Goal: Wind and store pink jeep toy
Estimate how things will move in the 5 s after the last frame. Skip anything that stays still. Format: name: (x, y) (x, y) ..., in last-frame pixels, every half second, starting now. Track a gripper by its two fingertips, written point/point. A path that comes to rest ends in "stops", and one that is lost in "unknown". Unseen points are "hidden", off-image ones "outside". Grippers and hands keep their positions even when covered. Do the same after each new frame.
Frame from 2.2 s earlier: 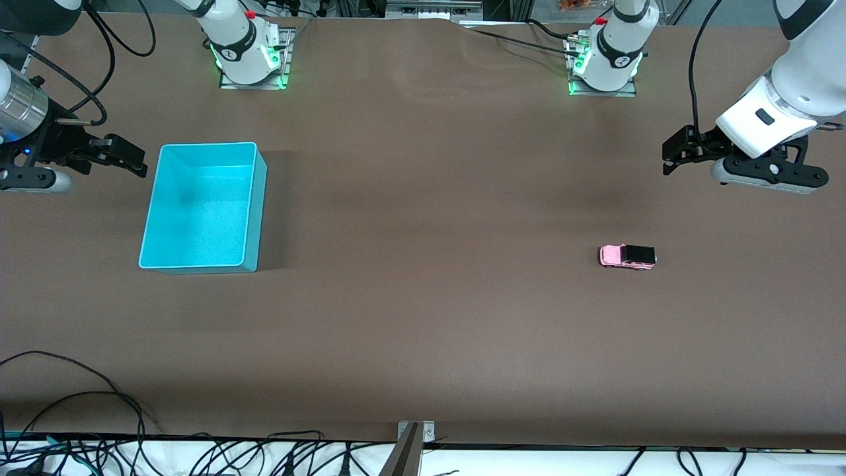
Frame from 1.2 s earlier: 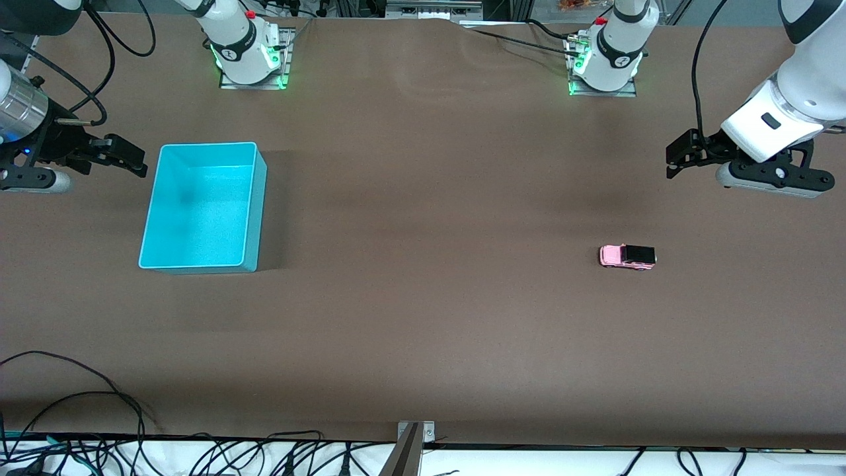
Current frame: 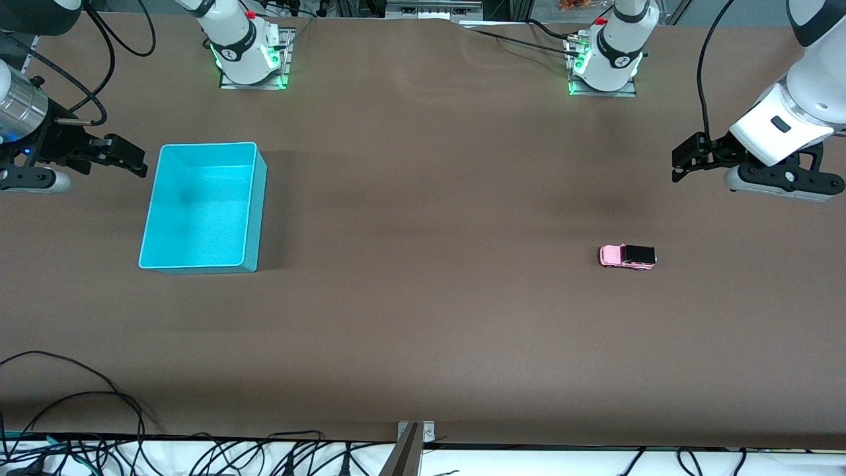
robot's left gripper: (676, 176)/(729, 185) (676, 176)/(729, 185) (676, 176)/(729, 184) (671, 174)/(722, 183) (681, 180)/(725, 204) (663, 208)/(686, 245) (639, 232)/(648, 267) (633, 234)/(637, 265) (629, 240)/(633, 269) (627, 248)/(629, 265) (630, 248)/(632, 265)

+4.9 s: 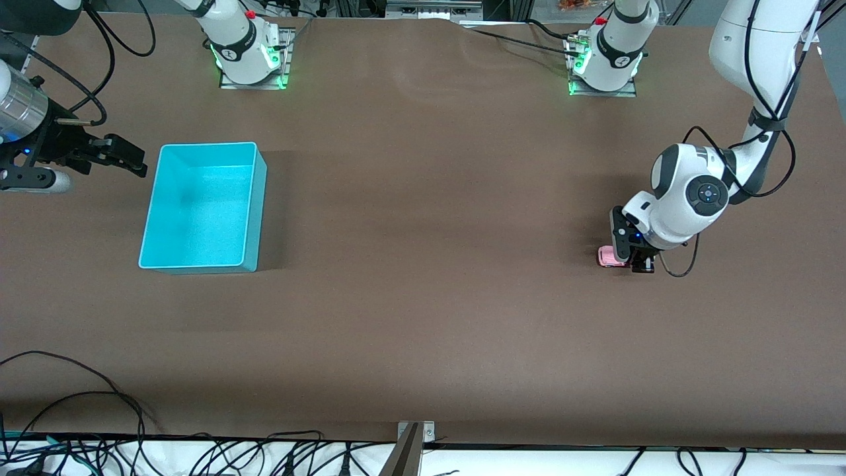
pink toy jeep: (627, 257) (636, 257) (645, 258) (655, 258) (664, 259) (674, 259) (675, 259) (687, 261) (700, 263) stops
robot's left gripper: (627, 248)/(629, 265) (668, 250)/(671, 267) (673, 250)/(676, 268) (673, 250)/(676, 268) (674, 250)/(677, 268) (678, 250)/(681, 268) (678, 250)/(681, 268) (704, 255)/(707, 272) (705, 255)/(708, 273) (712, 256)/(716, 274) (719, 257)/(722, 275)

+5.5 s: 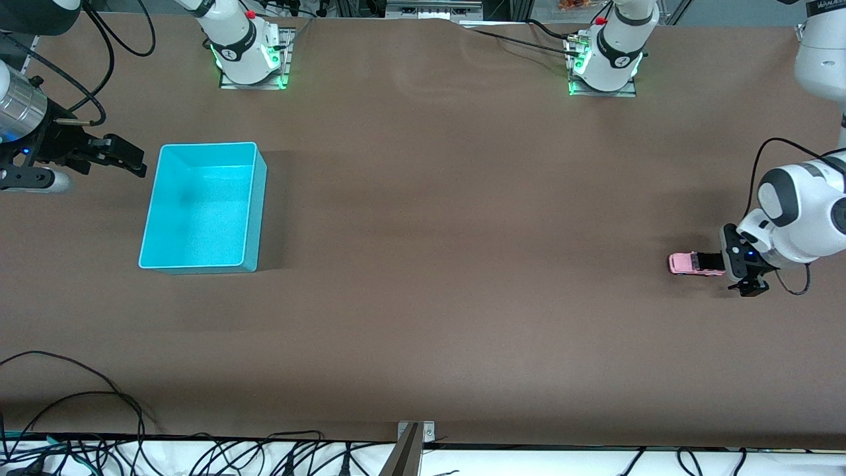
pink toy jeep: (697, 264) (642, 261) (558, 257) (467, 252) (375, 246) (283, 241) stops
robot's left gripper: (726, 254)/(733, 288) (759, 248)/(770, 287) (769, 235)/(801, 270) (775, 252)/(824, 269) (770, 234)/(818, 234) (750, 203)/(803, 201) (728, 191)/(783, 189) (714, 182)/(768, 181) (711, 175)/(763, 175) stops
robot's right gripper: (90, 169)/(141, 172) (90, 169)/(141, 172) (87, 169)/(138, 172) (79, 160)/(130, 164) (76, 157)/(128, 161) (78, 157)/(131, 160) (83, 154)/(135, 154) (122, 183)/(167, 161) (202, 229)/(222, 191) (267, 247)/(276, 211) (279, 253)/(284, 219)

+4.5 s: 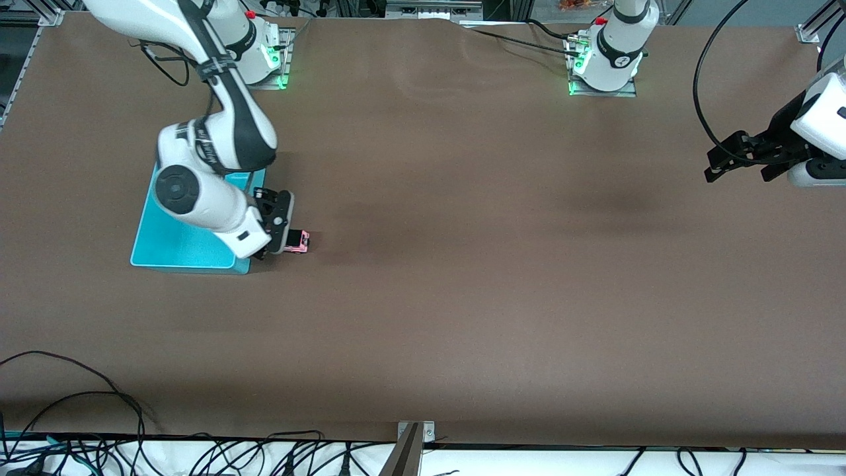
pink toy jeep: (283, 241) (283, 241) (282, 241) (271, 236) (223, 216) (193, 194) (208, 181) stops
robot's right gripper: (267, 247)/(276, 211) (279, 253)/(284, 219) (282, 249)/(285, 228) (273, 247)/(276, 228) (216, 225)/(218, 203) (191, 204)/(190, 183) (211, 189)/(211, 171) (197, 182)/(198, 165) (197, 194)/(200, 161) (163, 207)/(173, 169) (88, 198)/(128, 170)

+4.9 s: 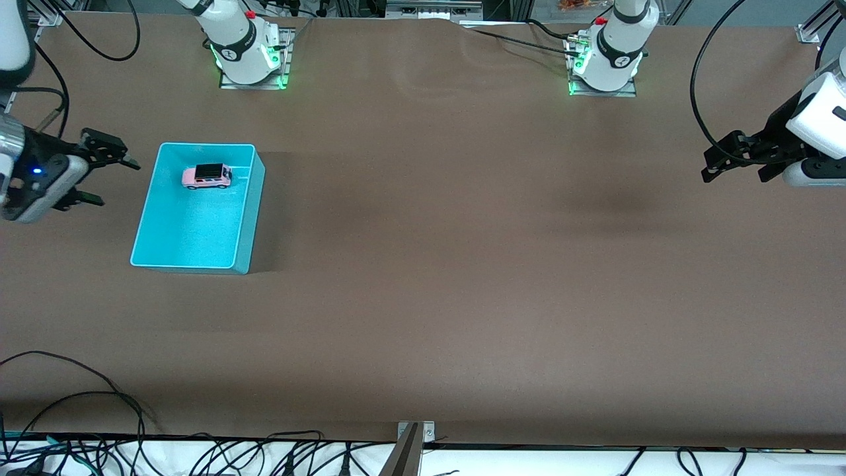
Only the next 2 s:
robot's right gripper: (103, 200)/(136, 167) (53, 180)/(101, 172) (31, 161)/(84, 160) (47, 131)/(99, 130) (51, 145)/(103, 144)

